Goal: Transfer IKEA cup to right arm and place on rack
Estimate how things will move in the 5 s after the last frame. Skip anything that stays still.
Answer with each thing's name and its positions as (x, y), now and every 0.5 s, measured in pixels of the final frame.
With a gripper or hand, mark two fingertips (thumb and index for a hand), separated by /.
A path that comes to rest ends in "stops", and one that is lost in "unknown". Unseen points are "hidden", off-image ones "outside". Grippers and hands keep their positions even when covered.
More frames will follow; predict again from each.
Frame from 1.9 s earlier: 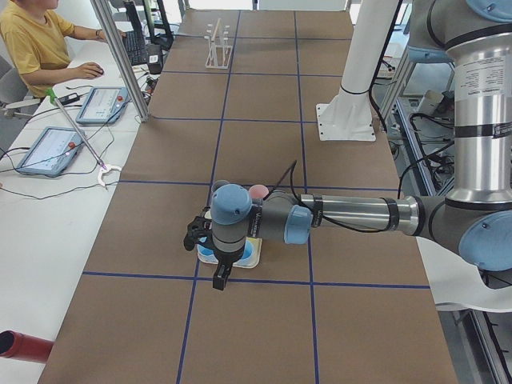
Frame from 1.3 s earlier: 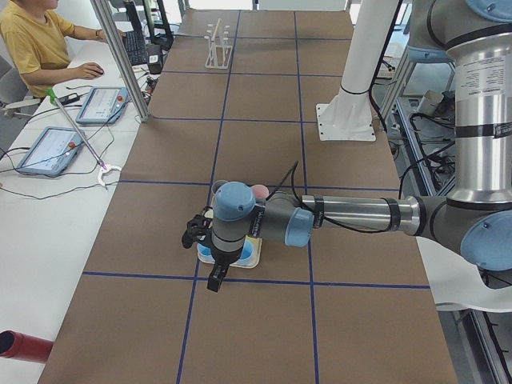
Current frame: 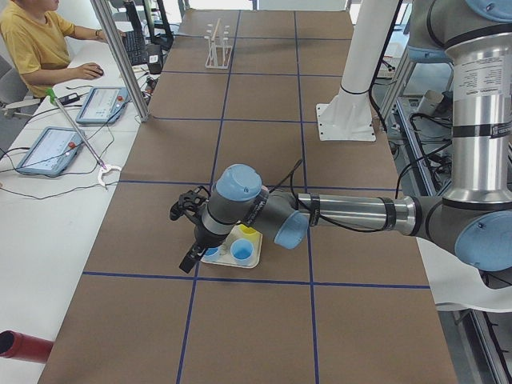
robot's left gripper: (185, 269)/(203, 247) (169, 254)/(192, 236) (168, 251)/(192, 234) (169, 240)/(191, 222) (171, 238)/(188, 216) (184, 235)/(196, 212) (191, 258)/(202, 234) (200, 266)/(210, 244) (202, 266)/(211, 246) (204, 261)/(210, 249) (205, 257)/(207, 253)
robot's right gripper: (250, 0)/outside outside outside (242, 1)/outside (243, 11)/(240, 6) (240, 30)/(240, 25) stops

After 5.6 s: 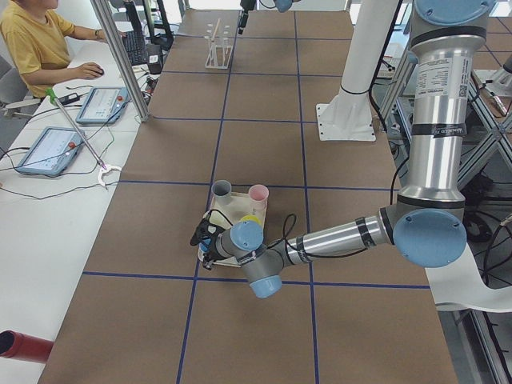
light blue cup: (208, 245) (205, 209) (201, 173) (201, 138) (217, 105) (234, 73) (243, 57) (245, 53) (250, 51) stops
robot's left gripper: (206, 255)/(207, 254) (198, 254)/(198, 253) (183, 212)/(183, 212) (201, 150)/(201, 149) (218, 108)/(218, 107) (235, 77)/(235, 76) (242, 66)/(242, 65) (244, 64)/(244, 63) (249, 61)/(249, 60) (253, 64)/(253, 64) (258, 63)/(258, 63)
robot's right gripper: (240, 34)/(240, 28) (239, 35)/(238, 29) (239, 38)/(237, 35) (240, 40)/(241, 43) (237, 39)/(242, 48) (236, 36)/(243, 50) (237, 36)/(245, 51) (241, 26)/(248, 45) (244, 20)/(248, 41) (246, 27)/(247, 44) (245, 29)/(241, 42)

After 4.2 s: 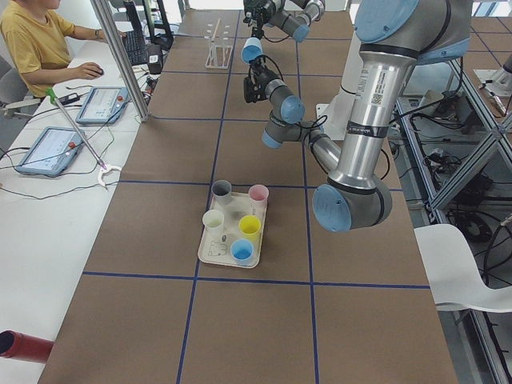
robot's left gripper: (251, 62)/(251, 61) (254, 65)/(254, 65) (260, 62)/(260, 61) (252, 62)/(252, 61) (245, 56)/(245, 55) (247, 59)/(247, 59) (251, 55)/(251, 54) (256, 52)/(256, 51) stops
robot's right gripper: (244, 22)/(248, 42) (246, 29)/(245, 44) (245, 29)/(240, 41) (248, 33)/(236, 36) (252, 38)/(236, 36) (267, 49)/(248, 46) (271, 51)/(251, 48) stops

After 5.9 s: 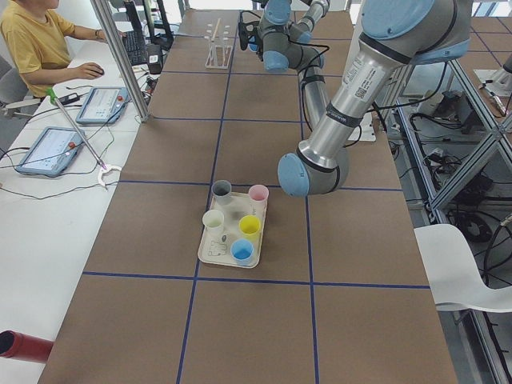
light blue cup: (255, 45) (256, 45) (256, 44) (247, 37) (225, 23) (206, 14) (189, 7) hidden hidden hidden (203, 19)
hand on the right: (119, 37)/(126, 34) (119, 37)/(126, 34) (119, 37)/(126, 34) (119, 37)/(126, 34) (119, 37)/(126, 34) (119, 37)/(126, 34) (119, 37)/(126, 34) (119, 37)/(126, 34) (107, 31)/(113, 28) (85, 21)/(87, 17) (63, 10)/(62, 6)
robot's left gripper: (258, 53)/(258, 52) (258, 52)/(258, 52) (258, 58)/(257, 43) (254, 64)/(254, 42) (244, 84)/(247, 63) (242, 90)/(245, 68) stops
robot's right gripper: (271, 50)/(253, 48) (270, 51)/(255, 50) (270, 51)/(256, 50) (264, 51)/(251, 49) (238, 34)/(227, 31) (211, 18)/(201, 11) (196, 9)/(185, 1) outside outside (201, 10)/(191, 11) (206, 15)/(196, 15)

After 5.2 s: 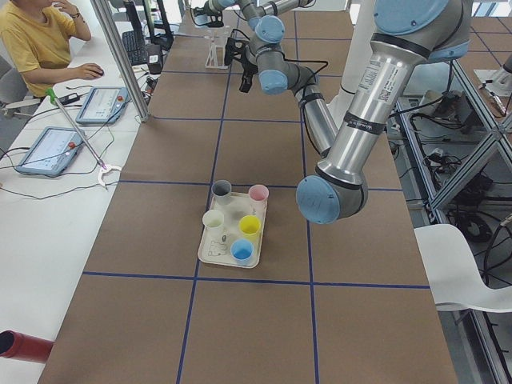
light blue cup: (203, 19) (204, 21) (205, 23) (206, 24) (205, 22) (204, 21) (206, 24) (206, 27) (207, 30) (208, 38) (208, 38)
hand on the right: (55, 6)/(53, 2) (57, 6)/(55, 2) (59, 6)/(56, 2) (60, 6)/(57, 2) (62, 5)/(59, 1) (63, 4)/(61, 0) stops

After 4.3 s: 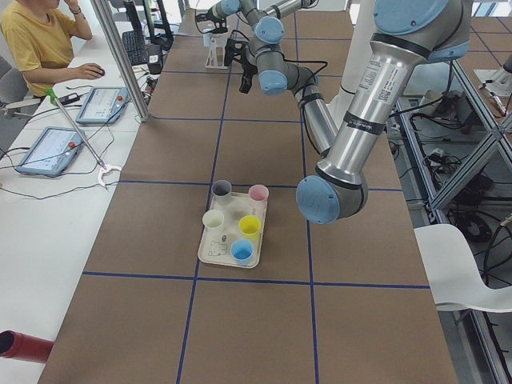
robot's left gripper: (241, 90)/(244, 69) (241, 90)/(244, 69) (239, 93)/(243, 72) (231, 121)/(241, 103) (205, 156)/(220, 141) (199, 220)/(218, 204) (226, 260)/(239, 237) (229, 277)/(239, 252) (226, 270)/(235, 246) (229, 267)/(238, 246) (232, 261)/(237, 251)
robot's right gripper: (212, 20)/(199, 21) (211, 18)/(197, 18) (216, 12)/(201, 5) (227, 23)/(215, 10) (232, 39)/(222, 26) (236, 47)/(226, 35) stops

